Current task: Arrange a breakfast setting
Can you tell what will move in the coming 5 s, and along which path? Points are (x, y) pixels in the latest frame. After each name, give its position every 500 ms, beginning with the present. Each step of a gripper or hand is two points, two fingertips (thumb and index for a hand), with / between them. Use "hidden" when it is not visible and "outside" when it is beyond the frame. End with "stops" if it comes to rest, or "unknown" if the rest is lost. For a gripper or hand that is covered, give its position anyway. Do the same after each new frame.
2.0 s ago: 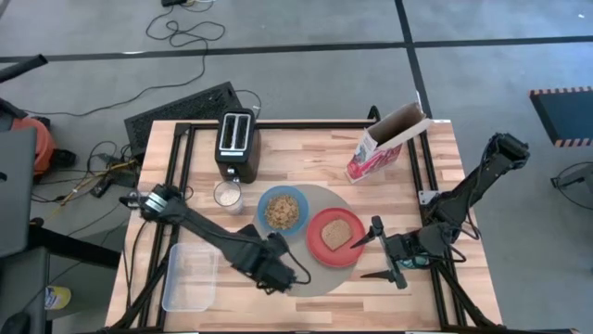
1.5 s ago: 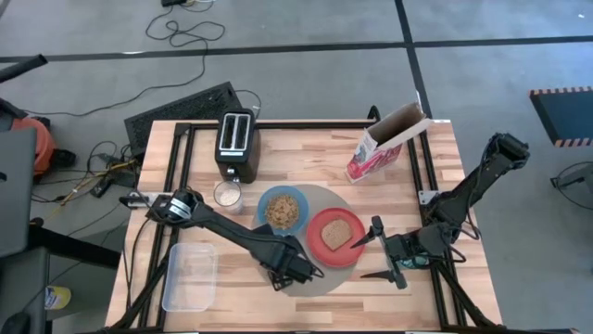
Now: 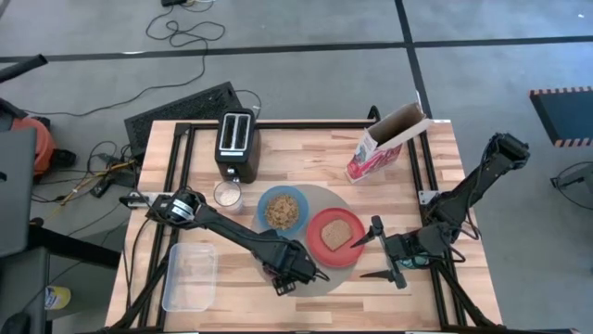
robot's left gripper: (273, 255)/(280, 275) (274, 254)/(281, 275) (278, 248)/(286, 270) (277, 267)/(281, 293) (267, 293)/(271, 319) (268, 299)/(273, 324) (283, 296)/(289, 322) stops
robot's right gripper: (361, 276)/(351, 248) (361, 276)/(351, 248) (361, 277)/(351, 248) (362, 278)/(352, 249) (356, 269)/(348, 240) (367, 268)/(362, 240) (390, 275)/(394, 248) (407, 263)/(418, 241) (399, 254)/(409, 231) (395, 247)/(406, 227) (408, 248)/(416, 229)

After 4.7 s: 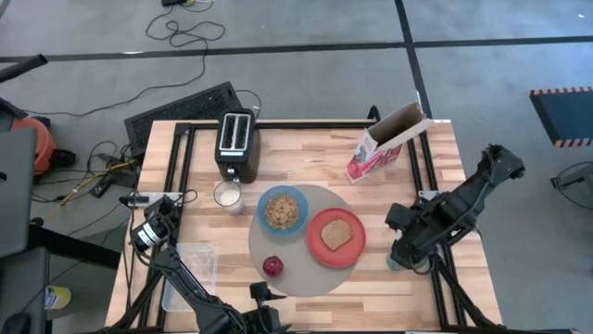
teal glass cup: (406, 256) (406, 256) (406, 256) (406, 256) (404, 260) (402, 268) (400, 270) (397, 272) stops
metal spoon: hidden hidden (415, 254) (415, 254) (411, 254) (408, 258) (406, 259) (402, 262) stops
robot's left gripper: (287, 297)/(292, 323) (287, 297)/(293, 323) (288, 297)/(293, 323) (289, 298)/(294, 324) (289, 297)/(294, 323) (289, 297)/(294, 323) (289, 297)/(294, 323) (290, 298)/(295, 324) (290, 298)/(295, 324) (323, 286)/(328, 313) (366, 291)/(365, 312)
robot's right gripper: (395, 244)/(404, 225) (410, 246)/(419, 228) (418, 250)/(426, 234) (416, 248)/(422, 236) (419, 243)/(420, 241) (419, 243)/(419, 241) (418, 243)/(419, 242) (414, 249)/(414, 248) (412, 249)/(413, 248) stops

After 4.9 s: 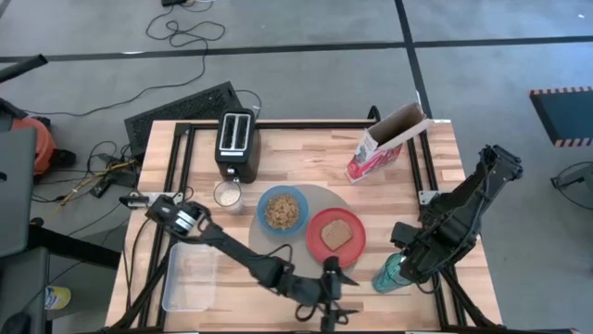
teal glass cup: (395, 273) (393, 269) (391, 265) (389, 259) (388, 256) (387, 260) (385, 265) (382, 270) (377, 276) (373, 281) (372, 282)
metal spoon: (401, 262) (400, 260) (399, 258) (398, 254) (397, 251) (396, 254) (395, 257) (393, 260) (388, 264) (382, 266) (364, 269)
robot's left gripper: (358, 286)/(358, 311) (384, 302)/(383, 311) (387, 284)/(386, 291) (387, 272)/(386, 279) (386, 267)/(385, 274) (382, 277)/(381, 284) (375, 281)/(374, 289) (362, 285)/(360, 294) (348, 289)/(346, 298) (344, 291)/(343, 300) (329, 296)/(327, 306)
robot's right gripper: (409, 251)/(409, 249) (407, 251)/(407, 249) (406, 252)/(406, 250) (410, 245)/(411, 244) (410, 243)/(411, 242) (407, 243)/(408, 241) (407, 242)/(408, 241) (407, 243)/(407, 241) (405, 245)/(405, 243) (402, 243)/(403, 242) (390, 238)/(390, 236)

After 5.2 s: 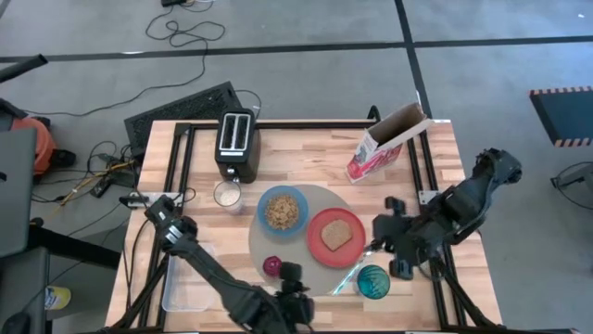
metal spoon: (354, 271) (324, 271) (307, 262) (305, 261) (304, 263) (302, 264) (300, 266) (296, 268) (271, 268) (251, 253) (248, 233)
robot's left gripper: (310, 290)/(310, 299) (286, 271)/(287, 280) (295, 265)/(298, 278) (297, 260)/(300, 276) (297, 257)/(300, 273) (299, 266)/(302, 279) (299, 272)/(299, 273) (296, 271)/(296, 272) (270, 272)/(270, 273) (249, 256)/(250, 257) (250, 243)/(251, 243)
robot's right gripper: (374, 245)/(374, 243) (341, 250)/(340, 249) (323, 243)/(323, 241) (323, 242)/(323, 241) (318, 244)/(318, 242) (316, 246)/(316, 245) (316, 246)/(316, 245) (317, 251)/(317, 244) (349, 267)/(347, 251) (358, 260)/(358, 247) (365, 240)/(365, 226)

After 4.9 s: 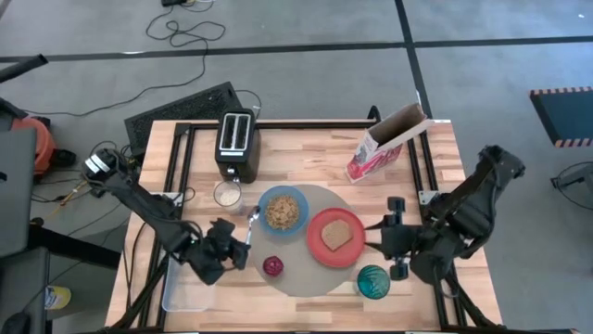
robot's left gripper: (250, 245)/(251, 246) (246, 236)/(247, 237) (251, 236)/(251, 236) (252, 234)/(252, 234) (255, 236)/(256, 236) (254, 236)/(256, 236) (251, 235)/(258, 236) (249, 235)/(255, 237) (249, 235)/(252, 239) (250, 215)/(250, 221) (248, 187)/(248, 187)
robot's right gripper: (365, 243)/(365, 230) (369, 230)/(369, 217) (370, 224)/(371, 211) (371, 224)/(371, 212) (371, 224)/(371, 211) (371, 224)/(371, 211) (371, 224)/(371, 211) (371, 224)/(371, 211) (368, 222)/(369, 209) (353, 219)/(354, 208) (364, 211)/(364, 211)

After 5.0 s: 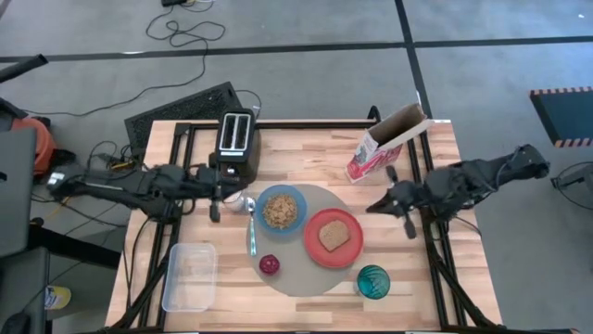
gloved hand on the left: outside outside outside outside outside outside outside outside outside (456, 33)/(446, 39) (459, 62)/(448, 63)
gloved hand on the right: outside outside outside outside outside outside outside outside outside (538, 36)/(544, 40) (562, 85)/(569, 90)
robot's left gripper: (248, 187)/(248, 187) (228, 174)/(228, 174) (222, 183)/(222, 183) (228, 188)/(228, 188) stops
robot's right gripper: (364, 211)/(364, 211) (378, 200)/(378, 200) (379, 203)/(379, 202) (373, 203)/(373, 202) stops

